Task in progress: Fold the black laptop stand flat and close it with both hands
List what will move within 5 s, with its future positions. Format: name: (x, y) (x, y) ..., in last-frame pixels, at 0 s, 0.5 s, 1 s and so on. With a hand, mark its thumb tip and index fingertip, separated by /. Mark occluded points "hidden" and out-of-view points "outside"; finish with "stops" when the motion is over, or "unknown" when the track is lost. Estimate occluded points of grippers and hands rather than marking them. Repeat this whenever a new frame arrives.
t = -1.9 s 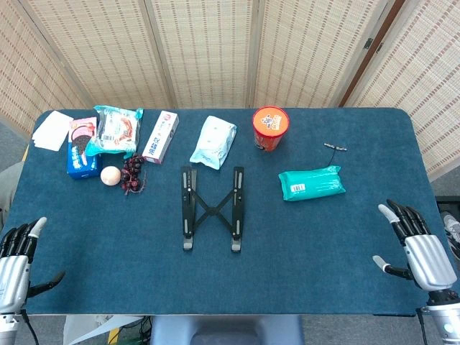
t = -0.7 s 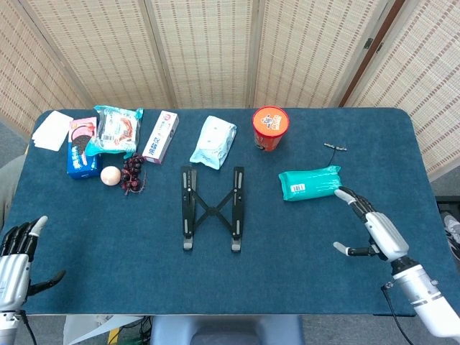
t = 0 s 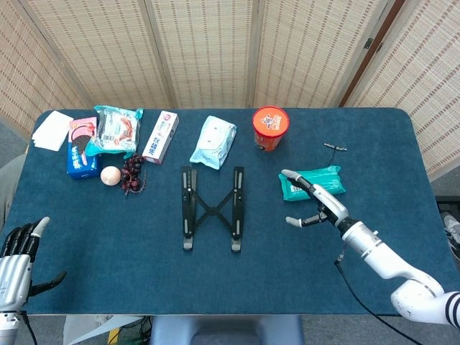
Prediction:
black folding laptop stand: (213, 208) (213, 208) (213, 208) (209, 210) (207, 213) (206, 216) stops
right robot hand: (286, 218)/(282, 171) (262, 196)/(259, 154) (244, 190)/(241, 154) (234, 196)/(230, 160) (235, 214)/(222, 171) (243, 249)/(222, 198) (247, 265)/(224, 211) (247, 267)/(226, 213) (241, 257)/(222, 208) (233, 254)/(215, 208) (231, 260)/(214, 218)

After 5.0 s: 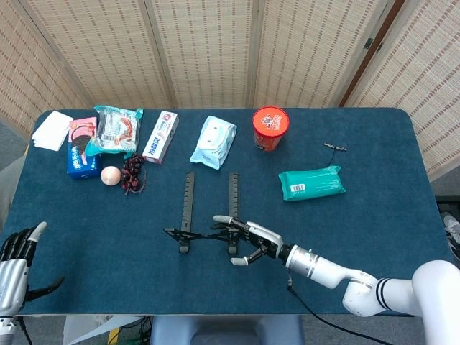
left robot hand: (63, 277)/(45, 223) (68, 277)/(53, 222) (98, 277)/(93, 220) (127, 267)/(127, 211) (154, 256)/(165, 206) (171, 250)/(186, 204) (173, 249)/(190, 205) (170, 242)/(185, 196) (143, 236)/(150, 184) (126, 236)/(131, 182) (122, 236)/(124, 181)
right robot hand: (231, 260)/(214, 218) (235, 260)/(218, 216) (270, 252)/(255, 198) (304, 247)/(297, 186) (318, 247)/(314, 183) (321, 248)/(319, 185) (322, 250)/(319, 187) (314, 254)/(308, 194) (274, 259)/(262, 201) (236, 248)/(224, 197) (225, 221)/(221, 174)

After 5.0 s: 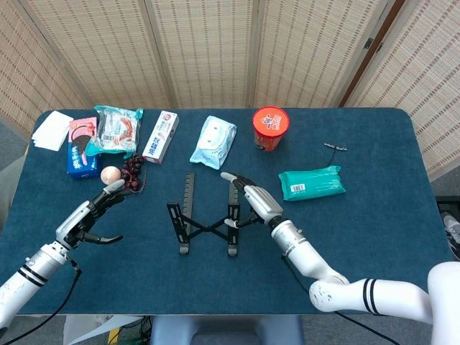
left robot hand: (122, 236)/(124, 181) (127, 234)/(128, 179) (143, 228)/(152, 180) (163, 223)/(175, 179) (173, 221)/(183, 177) (172, 219)/(181, 175) (172, 219)/(180, 175) (176, 218)/(183, 175) (177, 219)/(183, 175) (180, 220)/(185, 176) (184, 222)/(189, 178)
right robot hand: (225, 221)/(221, 174) (243, 206)/(241, 155) (273, 216)/(261, 170) (269, 226)/(252, 183) (256, 228)/(236, 188) (250, 228)/(231, 189) (245, 228)/(226, 190) (242, 227)/(223, 190) (238, 227)/(218, 190) (233, 227)/(213, 190) (229, 227)/(208, 190)

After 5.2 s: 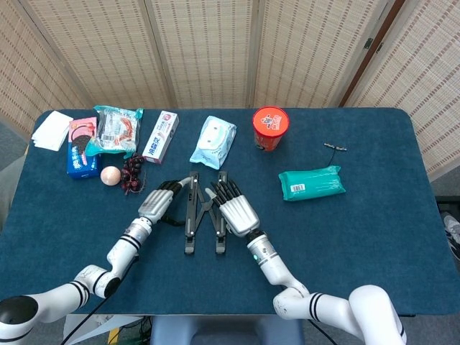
left robot hand: (185, 222)/(190, 178) (182, 221)/(186, 177) (172, 216)/(174, 170) (150, 215)/(149, 167) (138, 216)/(134, 167) (133, 215)/(128, 167) (130, 215)/(123, 167) stops
right robot hand: (227, 226)/(206, 189) (227, 225)/(205, 188) (232, 224)/(206, 189) (238, 230)/(201, 204) (235, 229)/(193, 213) (225, 229)/(183, 216) (224, 230)/(182, 219) (220, 230)/(180, 219) (214, 231)/(175, 219) (209, 229)/(173, 217) (207, 227)/(171, 214)

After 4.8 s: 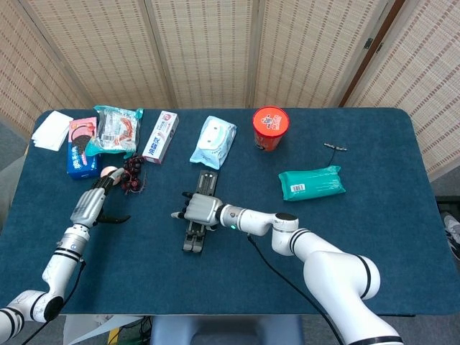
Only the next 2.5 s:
left robot hand: (130, 216)/(124, 169) (131, 216)/(124, 169) (122, 218)/(116, 170) (102, 227)/(94, 176) (65, 254)/(51, 202) (67, 263)/(53, 210)
right robot hand: (207, 228)/(172, 215) (206, 225)/(171, 212) (233, 211)/(204, 186) (313, 203)/(301, 162) (373, 242)/(377, 194) (376, 249)/(380, 198)

